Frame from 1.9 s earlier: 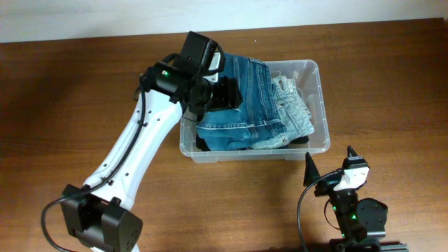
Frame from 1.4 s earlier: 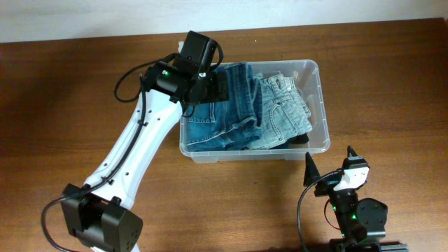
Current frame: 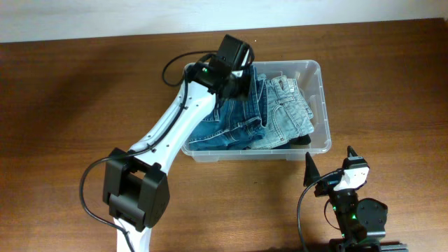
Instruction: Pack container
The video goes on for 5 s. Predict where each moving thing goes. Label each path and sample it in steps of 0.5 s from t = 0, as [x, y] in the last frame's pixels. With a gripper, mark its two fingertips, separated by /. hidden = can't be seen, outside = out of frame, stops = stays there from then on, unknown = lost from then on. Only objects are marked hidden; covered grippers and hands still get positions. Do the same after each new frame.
robot's left gripper: [237, 86]/[241, 87] [243, 73]/[248, 74] [243, 81]/[248, 81] [246, 89]/[251, 91] [253, 109]/[258, 110] [254, 114]/[258, 115] [250, 122]/[255, 123] [248, 124]/[253, 126] [248, 131]/[253, 132] [241, 123]/[254, 127] [220, 117]/[254, 129]

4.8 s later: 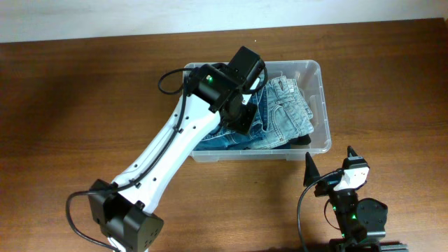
robot's left gripper: [228, 120]/[247, 126] [217, 118]/[253, 131] [209, 130]/[244, 144] [213, 121]/[248, 134] [191, 116]/[229, 134] [147, 147]/[184, 155] [124, 155]/[164, 159] [118, 157]/[158, 160] [112, 164]/[150, 163] stops

